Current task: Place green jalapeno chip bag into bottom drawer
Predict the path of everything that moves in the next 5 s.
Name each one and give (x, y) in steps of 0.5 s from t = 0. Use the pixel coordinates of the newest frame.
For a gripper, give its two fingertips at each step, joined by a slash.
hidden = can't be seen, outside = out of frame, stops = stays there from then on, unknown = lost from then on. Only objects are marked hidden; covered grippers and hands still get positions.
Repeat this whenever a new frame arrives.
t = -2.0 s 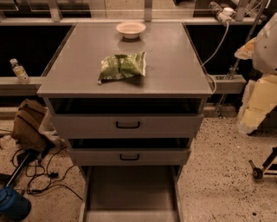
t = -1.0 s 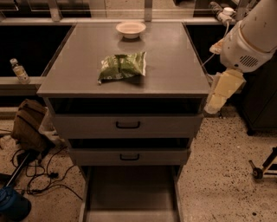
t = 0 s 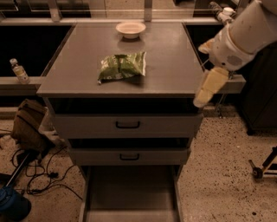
robot gripper: (197, 105)/(199, 49) (181, 96)/(183, 45) (167, 96)/(166, 46) (151, 93)/(146, 47) (143, 89)/(134, 44) (134, 85)/(123, 42) (129, 84)/(118, 42) (127, 83)/(117, 46) (125, 80)/(118, 51) (123, 75)/(118, 55) (121, 70)/(119, 60)

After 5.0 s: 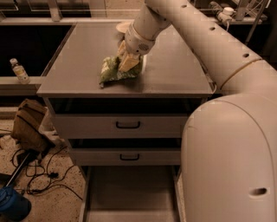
green jalapeno chip bag: (123, 68) (125, 71) (127, 77) (130, 86) (130, 102) (124, 117) (122, 122) (121, 143) (119, 154) (117, 159) (112, 174)
robot gripper: (121, 70)/(119, 60) (122, 73)/(119, 62) (122, 79)/(120, 67) (125, 88)/(123, 75) (124, 104)/(122, 91) (117, 119)/(117, 108) (115, 124)/(115, 114) (115, 146)/(115, 137) (114, 158)/(116, 149) (112, 163)/(114, 153) (108, 177)/(110, 167)

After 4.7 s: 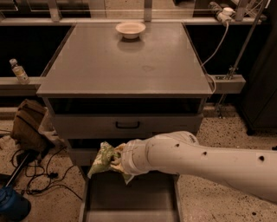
green jalapeno chip bag: (115, 161) (110, 180) (109, 184) (108, 184) (112, 195) (116, 205) (116, 203) (122, 201) (131, 197) (132, 201) (132, 202)
robot gripper: (110, 164)/(113, 154) (106, 183)/(109, 174) (105, 187)/(108, 177) (104, 187)/(108, 177) (108, 198)/(111, 189) (111, 208)/(115, 199) (111, 206)/(116, 197) (118, 205)/(122, 196) (127, 200)/(132, 193) (128, 204)/(133, 197) (128, 204)/(132, 197)

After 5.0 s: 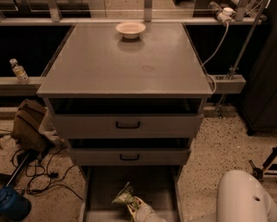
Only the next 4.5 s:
robot gripper: (128, 204)/(132, 197) (129, 204)/(134, 198) (130, 204)/(135, 198) (130, 204)/(135, 198) (128, 207)/(137, 197) (125, 211)/(141, 194) (122, 219)/(147, 191) (122, 215)/(151, 188) (127, 210)/(163, 184) (131, 209)/(173, 182)

